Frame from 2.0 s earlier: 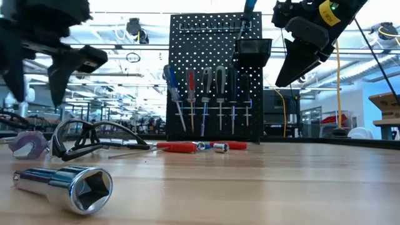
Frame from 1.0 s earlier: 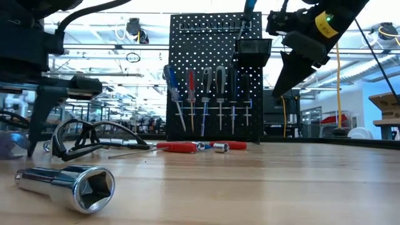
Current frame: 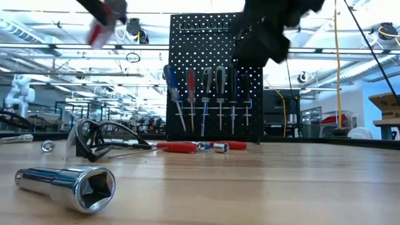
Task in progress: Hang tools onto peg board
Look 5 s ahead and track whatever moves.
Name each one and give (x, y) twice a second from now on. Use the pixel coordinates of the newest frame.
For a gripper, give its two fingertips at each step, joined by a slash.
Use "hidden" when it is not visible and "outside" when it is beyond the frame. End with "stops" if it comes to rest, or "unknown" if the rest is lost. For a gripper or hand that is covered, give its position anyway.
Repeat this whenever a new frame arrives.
clear pink-handled screwdriver: (106, 22) (146, 17) (186, 13) (194, 22) (225, 125) (262, 146) (265, 146) stops
chrome socket extension bar: (68, 187) (68, 187) (68, 187) (68, 187) (68, 187) (50, 190) (49, 189) (48, 189) (49, 190) (49, 186) (70, 167)
short chrome socket: (221, 148) (221, 148) (221, 148) (221, 148) (202, 146) (198, 146) stops
deep chrome socket: hidden hidden hidden hidden hidden hidden hidden hidden (2, 164) (8, 156) (11, 149)
robot's left gripper: (124, 22)/(110, 24) (171, 22)/(162, 30) (199, 10)/(192, 19) (203, 22)/(194, 33) (212, 11)/(202, 26) (178, 35)/(177, 35) outside outside outside (55, 43)/(55, 43) outside
robot's right gripper: (227, 37)/(231, 55) outside/(207, 11) outside/(204, 21) (206, 17)/(206, 20) (206, 24)/(206, 24) (265, 94)/(265, 94) (314, 114)/(314, 114) (303, 93)/(303, 93) (171, 20)/(171, 20) (38, 162)/(38, 162) (92, 125)/(92, 125)

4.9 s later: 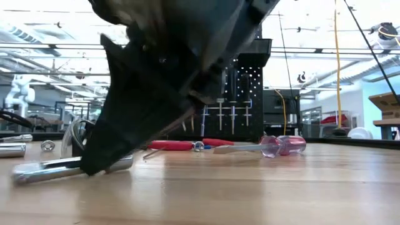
clear pink-handled screwdriver: (267, 146) (267, 146) (267, 146) (268, 146) (275, 145) (258, 58) hidden hidden hidden hidden hidden
chrome socket extension bar: (72, 168) (58, 161) (55, 160) stops
robot's left gripper: outside (180, 6)/(180, 1) (240, 92)/(255, 72) (247, 149)/(268, 147) (249, 157)/(250, 158) (242, 63)/(243, 63) outside outside outside outside outside
robot's right gripper: (96, 159)/(96, 159) (267, 47)/(267, 47) (326, 47)/(326, 47) (328, 46)/(328, 46) (311, 43)/(311, 43) outside outside outside outside outside outside

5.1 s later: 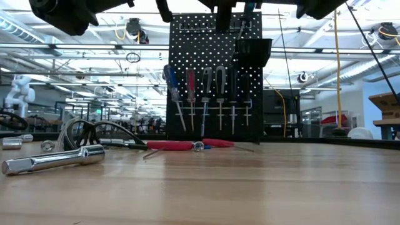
clear pink-handled screwdriver: hidden hidden hidden (198, 5) (198, 5) (197, 5) (197, 6) (196, 10) (195, 8) (201, 2) (206, 1)
deep chrome socket: (12, 144) (11, 145) (11, 147) (11, 149) (11, 152) (11, 155) (11, 158) stops
robot's right gripper: outside (177, 9)/(177, 10) (185, 25)/(185, 25) (185, 21)/(185, 21) (185, 21)/(185, 21) (184, 23)/(184, 23) (184, 24)/(184, 24) (185, 19)/(187, 29) (227, 27)/(230, 40) (263, 55)/(265, 61) (269, 51)/(271, 57)

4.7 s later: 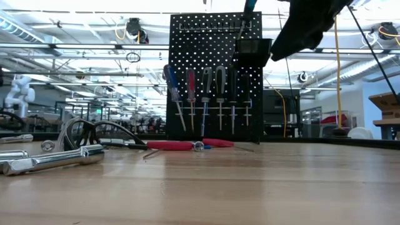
clear pink-handled screwdriver: (204, 1) (207, 1) (228, 6) (232, 12) (231, 13) (232, 12) (233, 14) (232, 17) (232, 18) stops
robot's left gripper: outside outside outside (237, 5)/(241, 1) (233, 7)/(237, 4) (234, 6)/(237, 2) (236, 11)/(240, 8) (234, 13)/(238, 10) (232, 15)/(236, 12) (229, 17)/(239, 11) (225, 16)/(235, 11)

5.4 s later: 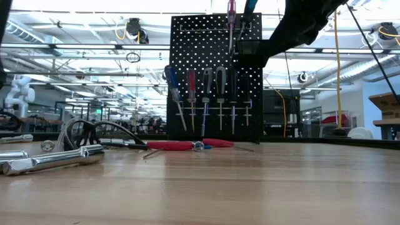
blue-handled screwdriver: (182, 146) (182, 146) (182, 146) (182, 146) (182, 146) (180, 145) (171, 144) (171, 144) (171, 144) (169, 144) (176, 121)
robot's left gripper: outside outside (161, 79)/(165, 71) (181, 127)/(183, 126) (188, 148)/(188, 150) (182, 159)/(182, 160) (187, 117)/(187, 117) (161, 134)/(159, 135) (163, 139)/(162, 141) (154, 152)/(153, 154) (163, 145)/(163, 145)
robot's right gripper: (265, 50)/(267, 55) (244, 67)/(247, 70) (223, 85)/(229, 89) (230, 92)/(236, 95) (236, 97)/(241, 99) (236, 97)/(241, 99) (245, 98)/(250, 99) (242, 96)/(247, 97) stops

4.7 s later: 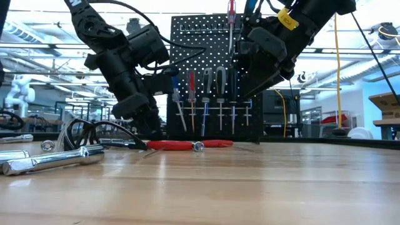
blue-handled screwdriver: (169, 144) (180, 105) (176, 36) (184, 2) (190, 1) (192, 1) (196, 2) (201, 3) (205, 4) stops
robot's left gripper: (152, 161)/(152, 161) (177, 108)/(177, 108) (191, 22)/(191, 22) outside outside outside outside outside (211, 14)/(209, 2) (211, 11)/(209, 4) (210, 11)/(210, 11)
robot's right gripper: (240, 94)/(246, 96) (240, 94)/(246, 97) (208, 37)/(212, 45) outside outside outside outside (197, 10)/(197, 10) (200, 21)/(200, 21) (203, 30)/(203, 30) (203, 30)/(203, 30)

